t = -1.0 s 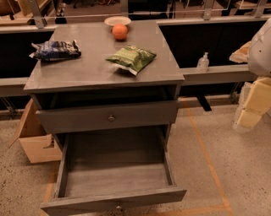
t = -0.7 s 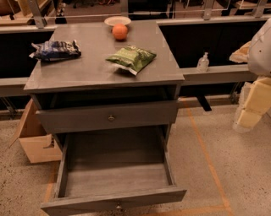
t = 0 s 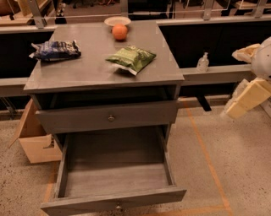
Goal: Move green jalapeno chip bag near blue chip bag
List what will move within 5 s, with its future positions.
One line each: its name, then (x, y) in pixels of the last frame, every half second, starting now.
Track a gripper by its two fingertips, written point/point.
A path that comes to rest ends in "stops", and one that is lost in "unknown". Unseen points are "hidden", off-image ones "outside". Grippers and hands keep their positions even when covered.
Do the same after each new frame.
green jalapeno chip bag: (132, 59) (132, 59) (132, 59) (132, 59) (132, 59) (132, 59) (132, 59) (131, 58) (130, 57) (126, 55) (119, 54)
robot gripper: (224, 116)/(233, 55) (192, 94)/(213, 42) (161, 71)/(191, 28) (155, 65)/(189, 22) (150, 58)/(187, 16) (138, 61)/(173, 22) (127, 67)/(160, 31) (122, 70)/(150, 40) (122, 66)/(139, 49) (123, 60)/(130, 52) (117, 57)/(123, 51)

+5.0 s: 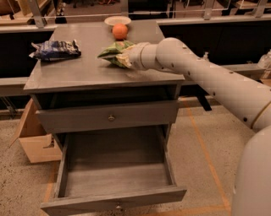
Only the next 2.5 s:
green jalapeno chip bag: (119, 54) (99, 54) (85, 53) (78, 53) (79, 55) (80, 56)
robot gripper: (117, 57)/(123, 51) (99, 54)/(104, 48) (86, 53)/(91, 46) (80, 54)/(87, 44) (83, 61)/(97, 39) (85, 68)/(108, 35)

